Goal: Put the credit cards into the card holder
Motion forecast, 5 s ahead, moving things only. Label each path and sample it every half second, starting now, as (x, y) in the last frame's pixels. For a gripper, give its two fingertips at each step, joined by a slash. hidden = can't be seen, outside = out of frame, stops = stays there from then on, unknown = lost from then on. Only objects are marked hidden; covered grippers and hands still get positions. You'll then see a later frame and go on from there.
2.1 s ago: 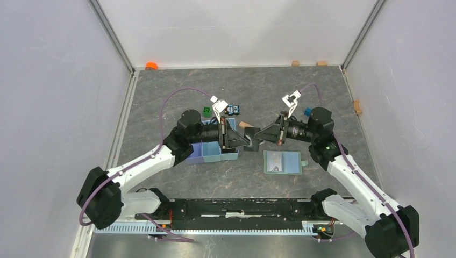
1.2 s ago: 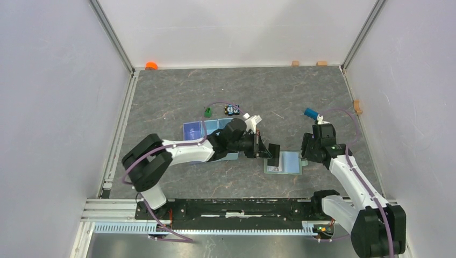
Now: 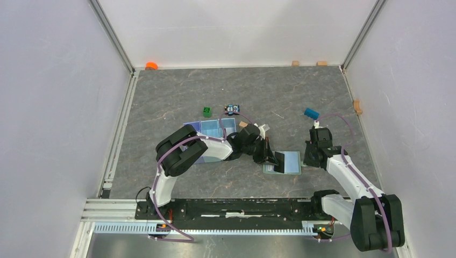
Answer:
robot's left gripper: (278, 164)/(278, 164) (278, 164)/(278, 164) (277, 164)/(277, 164) (278, 163)/(278, 163) (279, 163)/(279, 163) (280, 163)/(280, 163) (282, 163)/(282, 163) (282, 164)/(283, 164) (279, 162)/(284, 161) (275, 161)/(281, 160) (281, 161)/(287, 161)

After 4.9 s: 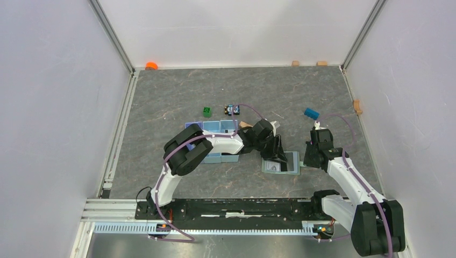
black credit card: (286, 162) (292, 162) (298, 157) hidden hidden hidden hidden hidden hidden hidden hidden
green card holder: (281, 162) (283, 162) (289, 160) (291, 159) (292, 158) (290, 156) (287, 157) (286, 157) (285, 157) (291, 137) hidden
robot's left gripper: (281, 161)/(286, 161) (287, 161)/(292, 161) (286, 158)/(294, 159) (263, 144)/(271, 144) (263, 148)/(272, 147) (271, 152)/(280, 151) (270, 153)/(280, 153) (272, 153)/(280, 152) (273, 155)/(274, 155) (266, 144)/(275, 144) (245, 121)/(255, 121)
robot's right gripper: (307, 162)/(307, 162) (308, 162)/(308, 162) (313, 152)/(313, 152) (297, 141)/(297, 141) (276, 149)/(289, 148) (297, 143)/(307, 144) (287, 157)/(295, 158) (290, 151)/(300, 153) (284, 152)/(291, 155) (292, 142)/(292, 142) (279, 136)/(279, 135)

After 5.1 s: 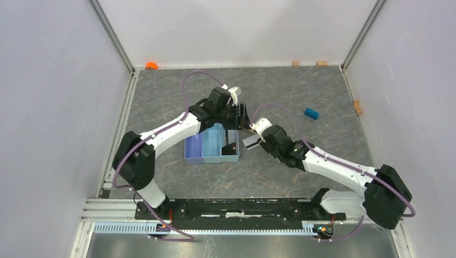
green card holder: hidden hidden (275, 150) (271, 154) (262, 165) (262, 165) (263, 165) (272, 164) stops
robot's left gripper: (242, 128)/(252, 128) (243, 128)/(253, 130) (279, 129)/(287, 132) (274, 153)/(281, 158) (266, 152)/(275, 156) (252, 159)/(263, 163) (249, 160)/(259, 164) (258, 173)/(268, 176) (271, 170)/(281, 174) (259, 150)/(270, 154) (263, 150)/(270, 152)
robot's right gripper: (272, 147)/(278, 141) (273, 155)/(285, 150) (294, 146)/(303, 146) (292, 150)/(303, 150) (280, 163)/(292, 164) (270, 168)/(277, 169) (269, 167)/(276, 168) (270, 159)/(276, 159) (277, 145)/(289, 144) (285, 151)/(297, 152) (279, 165)/(289, 168)

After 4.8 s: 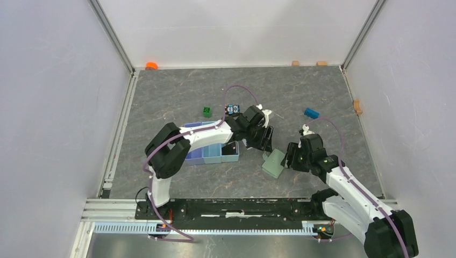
robot's left gripper: (262, 148)/(271, 151) (264, 151)/(267, 152) (263, 153)/(265, 153) (264, 154)/(264, 154) (269, 156)/(269, 156) (271, 158)/(271, 158) stops

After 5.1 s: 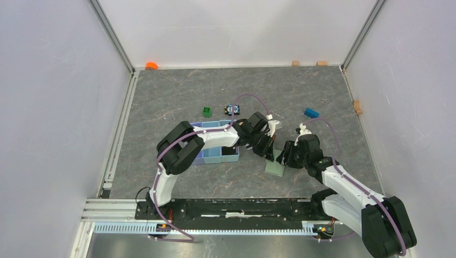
robot's left gripper: (273, 161)/(273, 161) (274, 161)/(274, 161) (274, 162)/(274, 162) (276, 163)/(276, 163) (276, 163)/(276, 163) (277, 164)/(277, 164) (277, 164)/(277, 164) (279, 166)/(279, 166) (269, 147)/(283, 155) (209, 108)/(226, 109) (157, 121)/(177, 116)
robot's right gripper: (277, 160)/(286, 161) (277, 159)/(286, 161) (277, 159)/(286, 161) (279, 159)/(285, 160) (280, 159)/(285, 160) (280, 160)/(285, 161) (280, 160)/(285, 161) (280, 159)/(286, 160) (287, 149)/(305, 151) (299, 136)/(320, 136) (308, 126)/(331, 126)

